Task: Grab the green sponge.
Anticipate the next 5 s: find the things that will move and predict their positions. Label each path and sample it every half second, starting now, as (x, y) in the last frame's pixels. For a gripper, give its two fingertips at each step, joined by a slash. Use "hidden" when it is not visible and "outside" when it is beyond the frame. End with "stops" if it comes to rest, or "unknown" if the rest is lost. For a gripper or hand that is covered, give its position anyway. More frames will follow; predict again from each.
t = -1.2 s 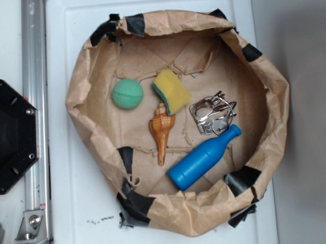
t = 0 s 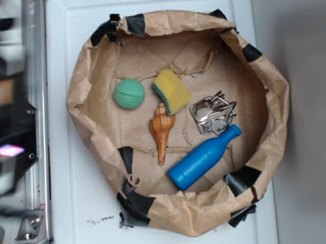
yellow and green sponge: (172, 91) (172, 91) (172, 91) (172, 91) (172, 91) hidden hidden hidden hidden (159, 88) (133, 81)
orange spiral seashell: (162, 130) (162, 130) (162, 130) (162, 130) (162, 130) (162, 130) (162, 130) (167, 131) (169, 132) (166, 134) (166, 135)
robot's right gripper: (21, 79)/(15, 159) (155, 55)/(127, 112) (192, 66)/(162, 108) (199, 73)/(174, 115) (195, 62)/(167, 103) (191, 73)/(164, 113) (193, 71)/(166, 110) (199, 80)/(182, 103) (192, 85)/(184, 98) (184, 76)/(177, 88) (153, 63)/(146, 78)

